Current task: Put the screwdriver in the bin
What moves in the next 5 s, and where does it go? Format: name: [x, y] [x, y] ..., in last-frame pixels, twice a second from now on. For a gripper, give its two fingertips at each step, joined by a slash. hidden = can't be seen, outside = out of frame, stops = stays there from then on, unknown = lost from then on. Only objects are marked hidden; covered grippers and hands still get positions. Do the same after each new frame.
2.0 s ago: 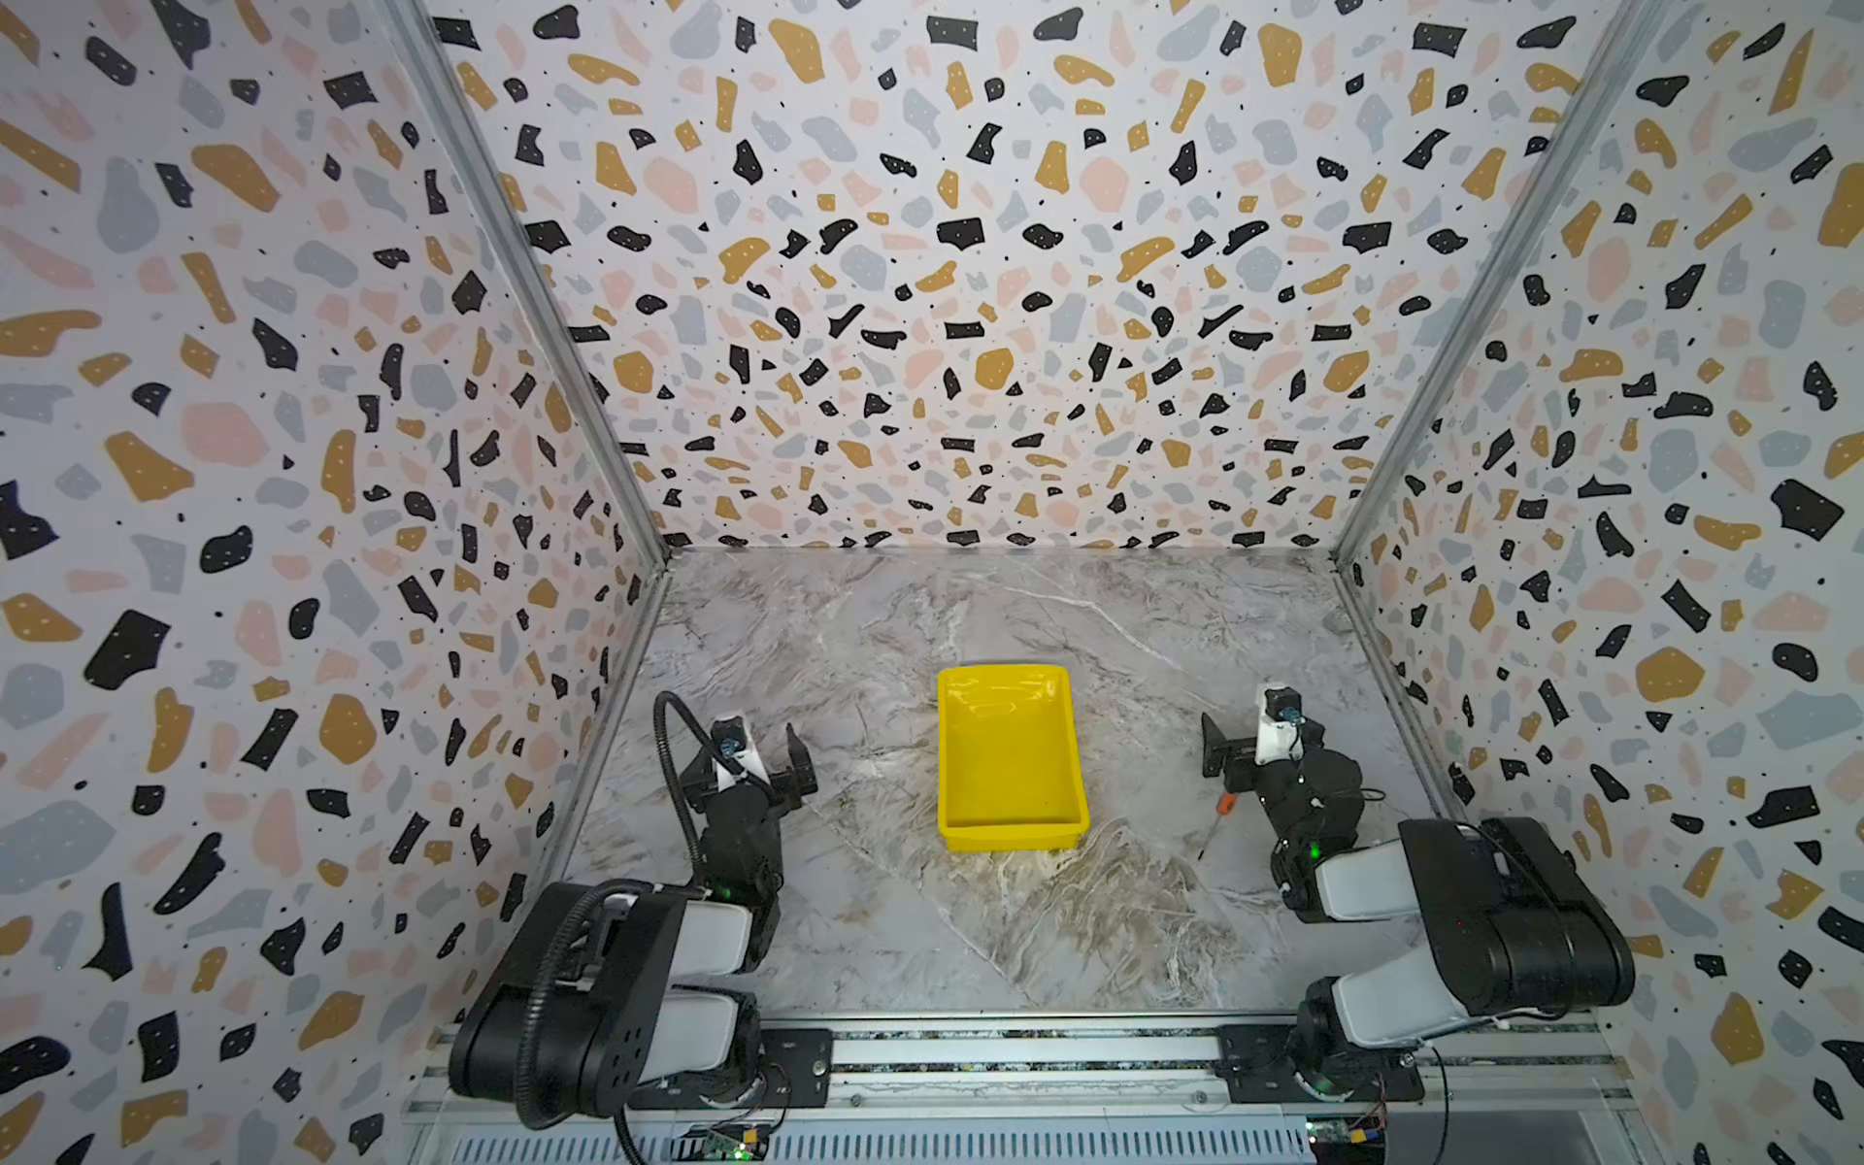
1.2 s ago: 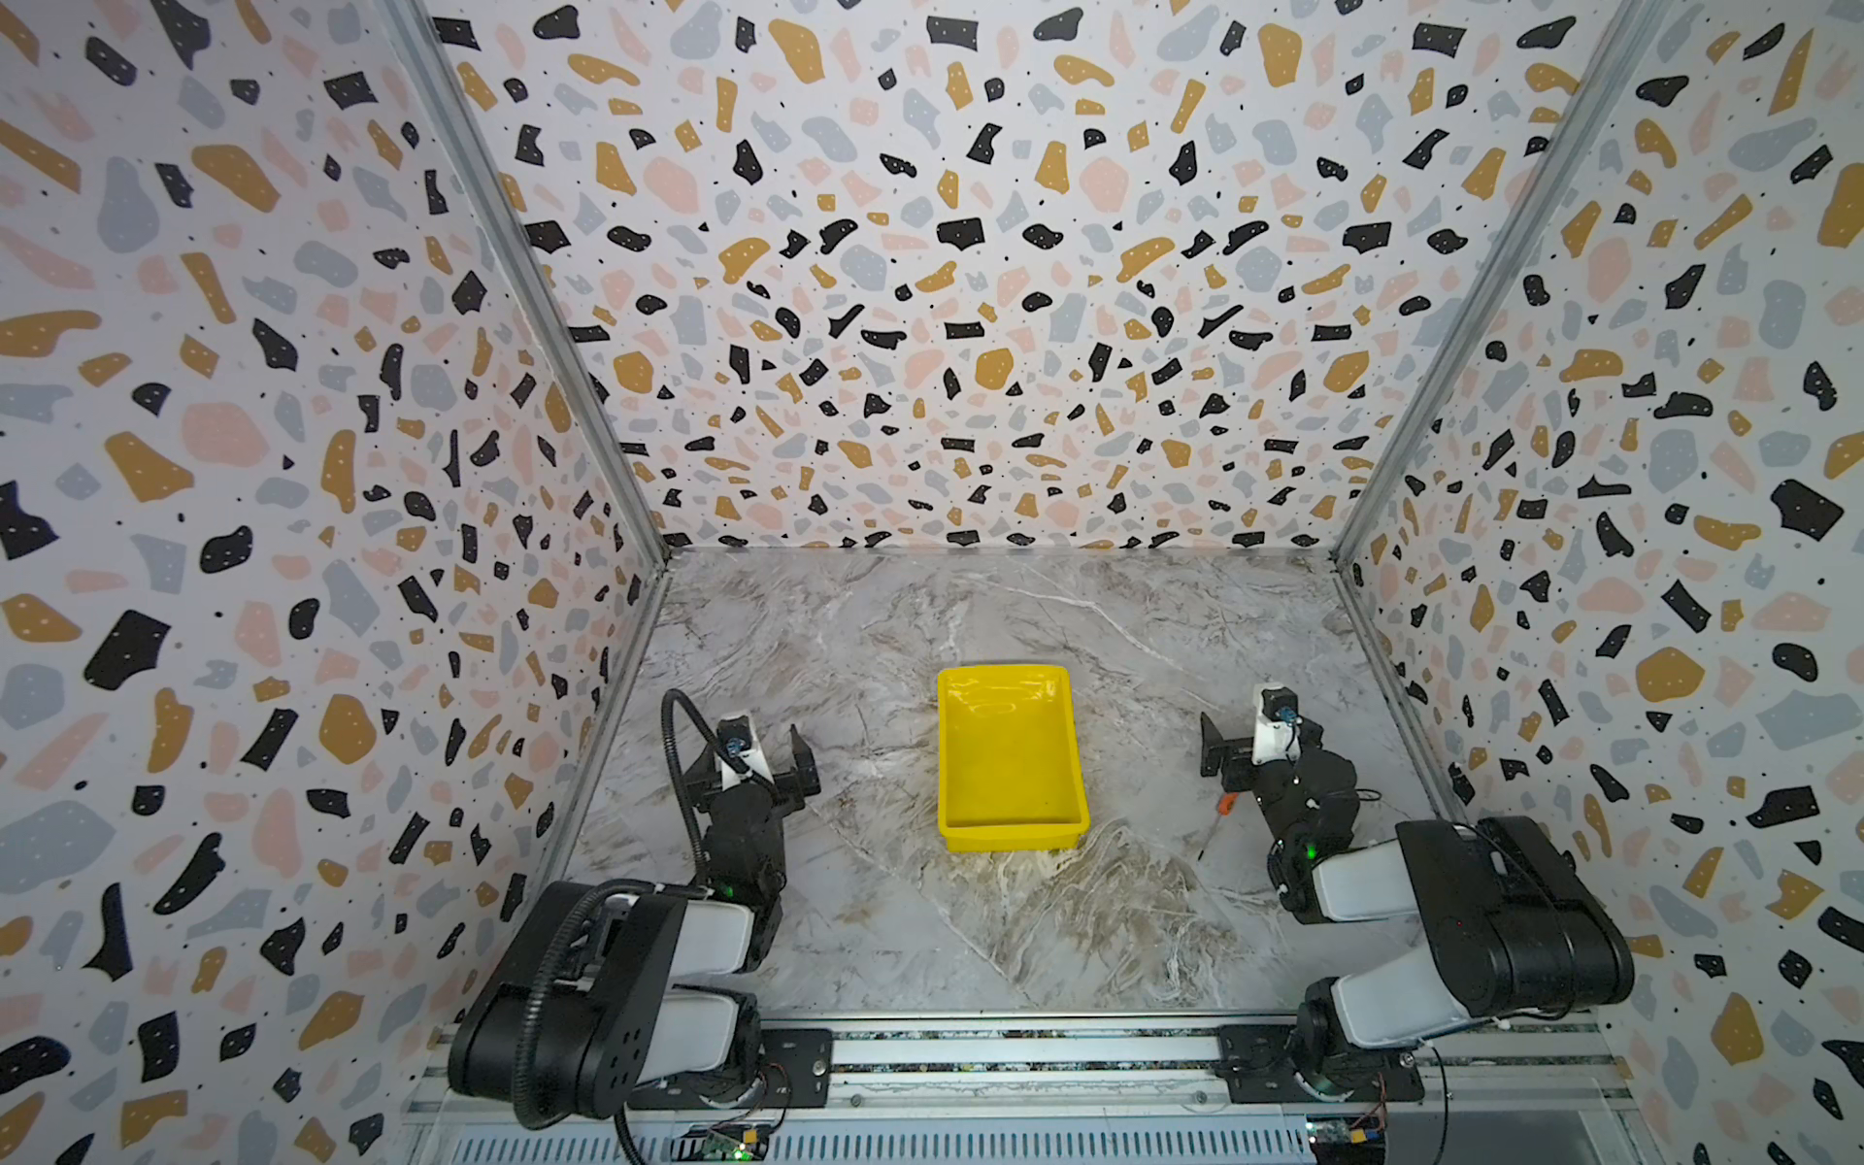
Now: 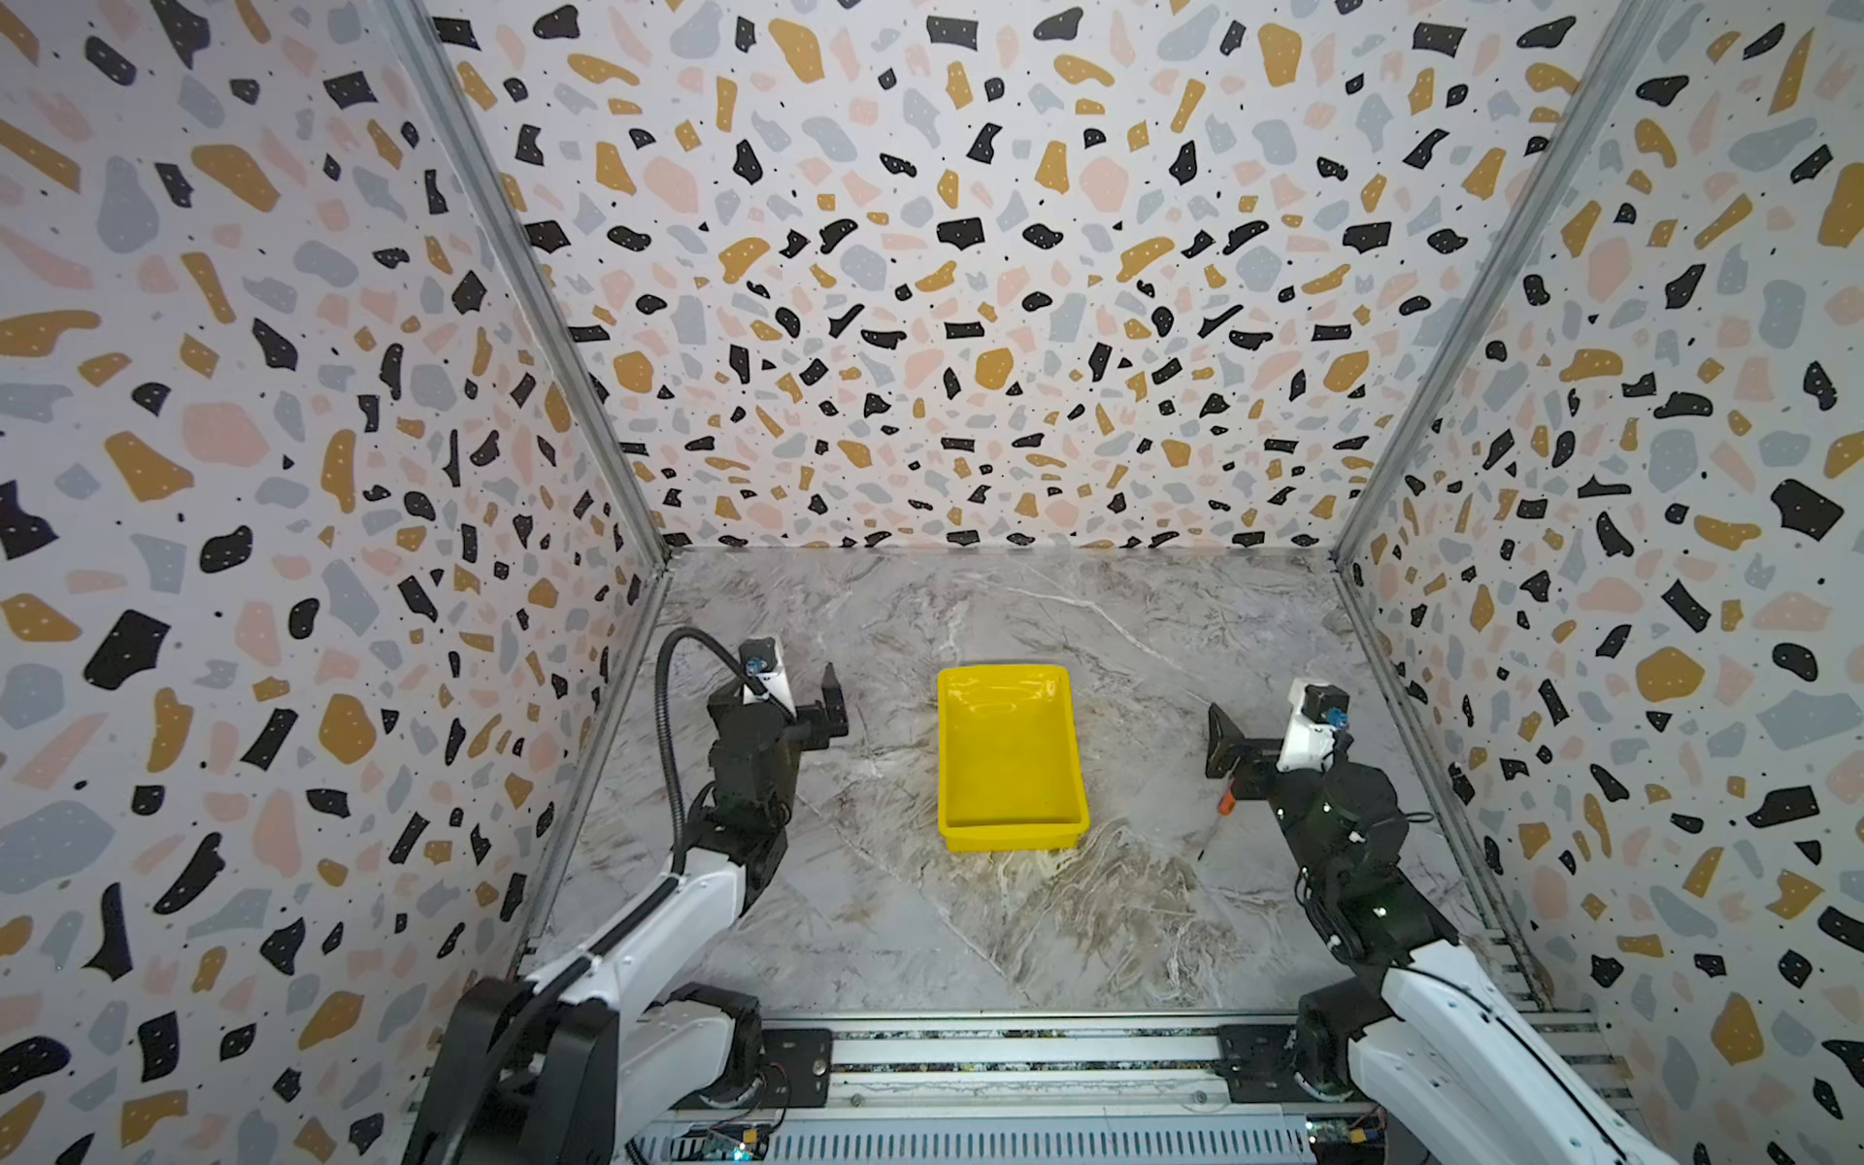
orange-handled screwdriver: [1226, 804] [1226, 804] [1226, 804] [1226, 804] [1228, 806] [1232, 810] [1229, 807] [1195, 786] [1136, 752] [1061, 732] [1011, 758]
left gripper: [743, 667]/[830, 661] [783, 743]/[859, 746] [747, 745]/[825, 751] [699, 761]/[771, 770] [681, 781]/[753, 775] stops
right gripper: [1212, 702]/[1299, 699] [1197, 783]/[1276, 781] [1211, 791]/[1285, 789] [1242, 781]/[1299, 803] [1209, 753]/[1270, 785] [1198, 755]/[1260, 788] [1215, 772]/[1250, 790] [1189, 757]/[1206, 763] [1125, 724]/[1142, 725] [1047, 709]/[1065, 706] [996, 735]/[1017, 732]

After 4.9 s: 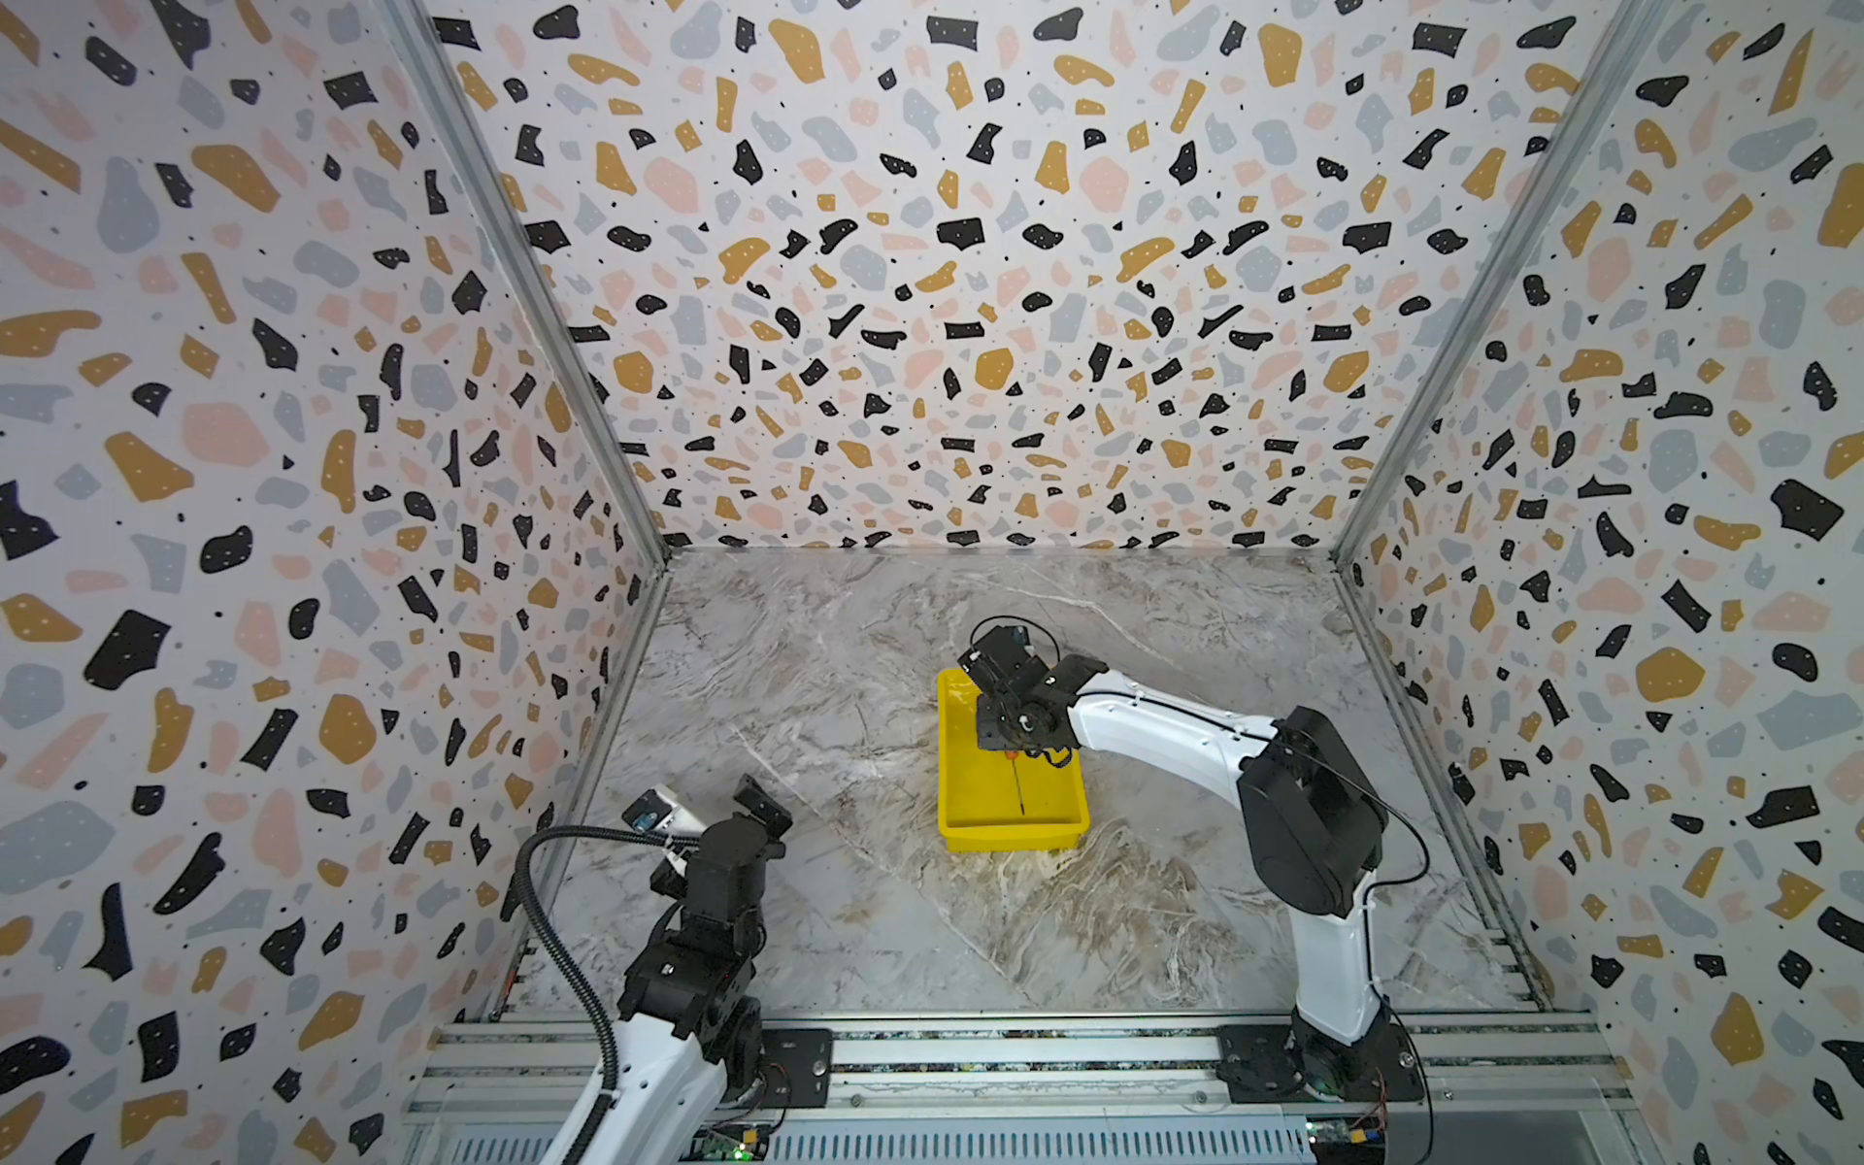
orange-handled screwdriver: [1013, 757] [993, 762] stops
left gripper: [676, 786]/[746, 775] [676, 786]/[746, 775] [676, 786]/[746, 775] [676, 786]/[746, 775] [676, 786]/[746, 775] [676, 786]/[746, 775] [676, 786]/[746, 775] [676, 786]/[746, 775] [680, 786]/[752, 777] [683, 782]/[754, 776] [684, 733]/[761, 714]
right gripper: [999, 734]/[1019, 731] [978, 739]/[999, 736] [963, 736]/[1002, 739] [988, 707]/[1034, 713] [1057, 648]/[1096, 654] [1220, 652]/[1264, 657] [1236, 689]/[1301, 695] [1220, 709]/[1301, 709] [1211, 726]/[1293, 726] [1205, 719]/[1288, 717] [1203, 714]/[1285, 711]

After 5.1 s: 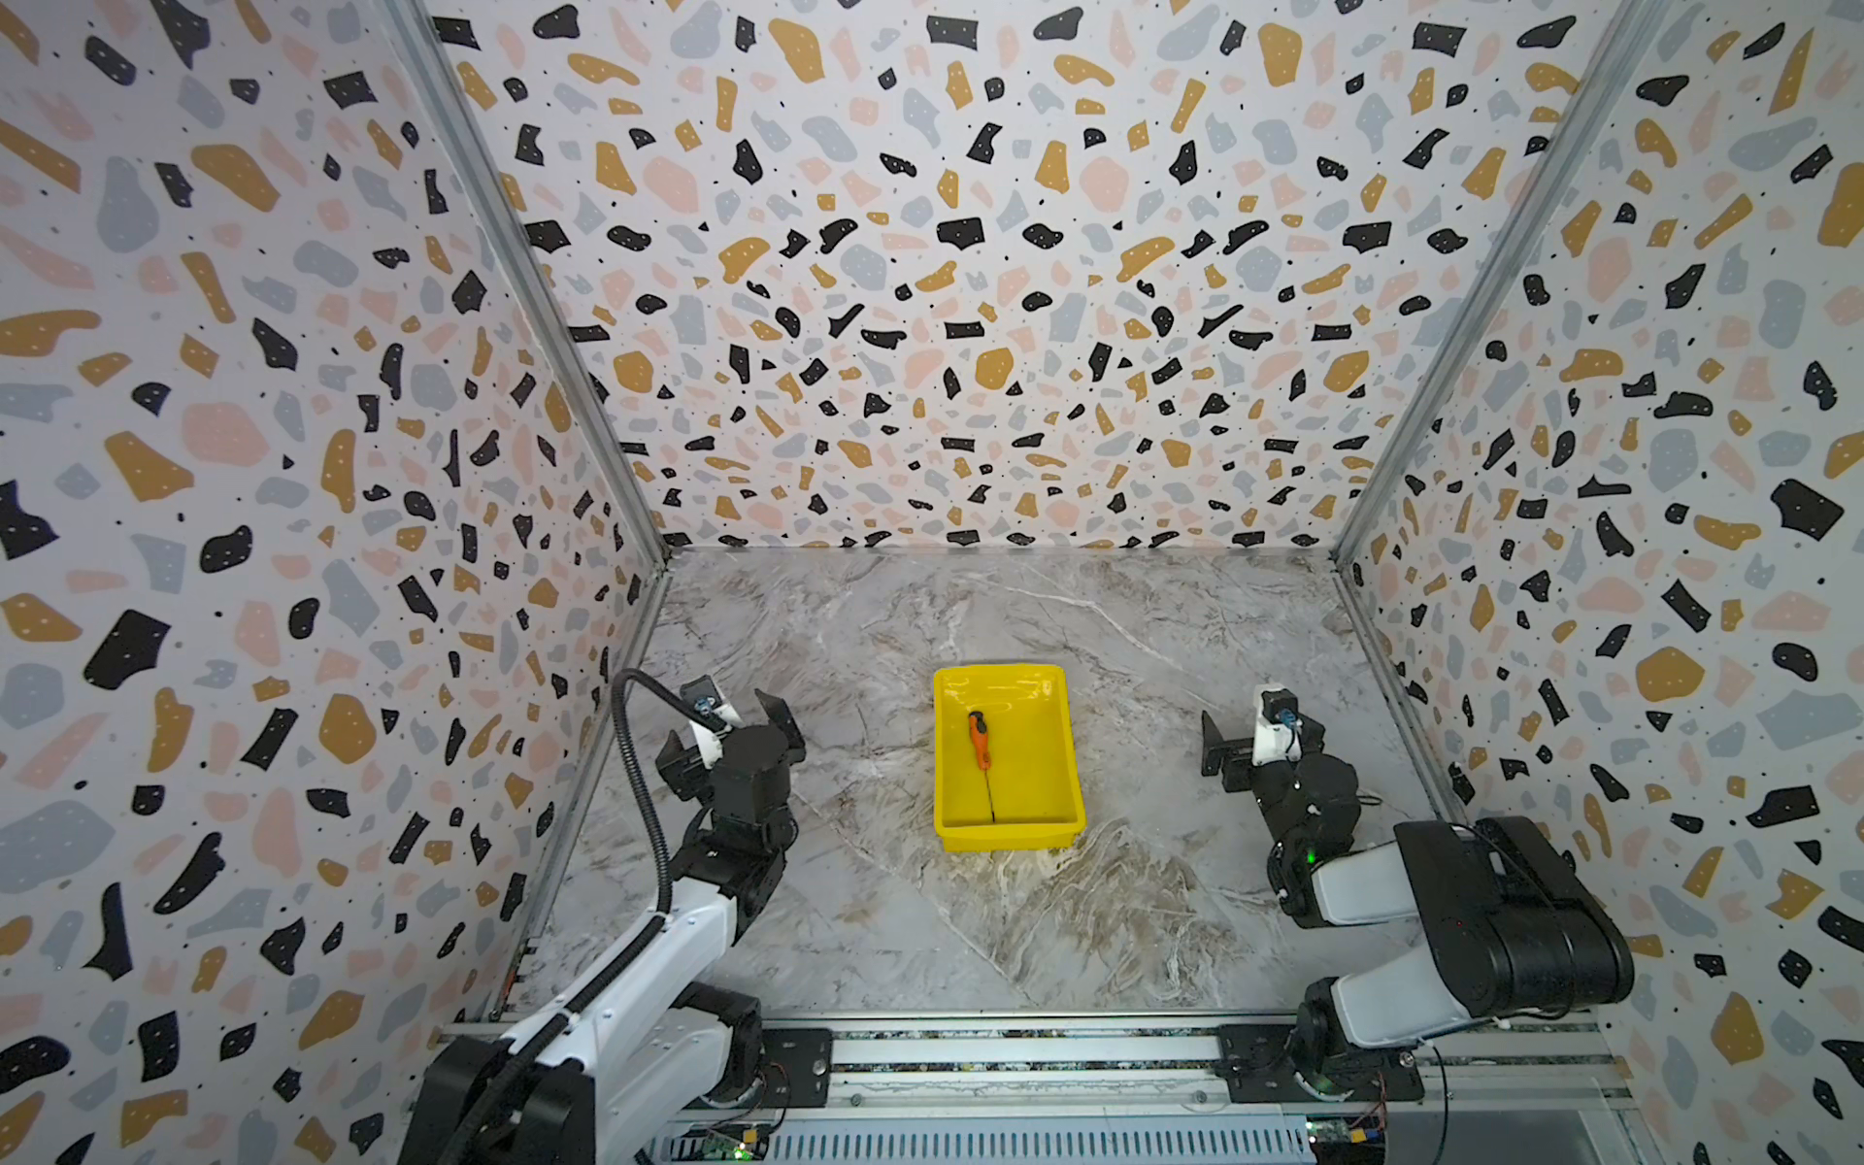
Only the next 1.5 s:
left gripper: [684, 714]/[763, 690] [698, 738]/[769, 723] [707, 732]/[785, 717] [717, 725]/[798, 714]

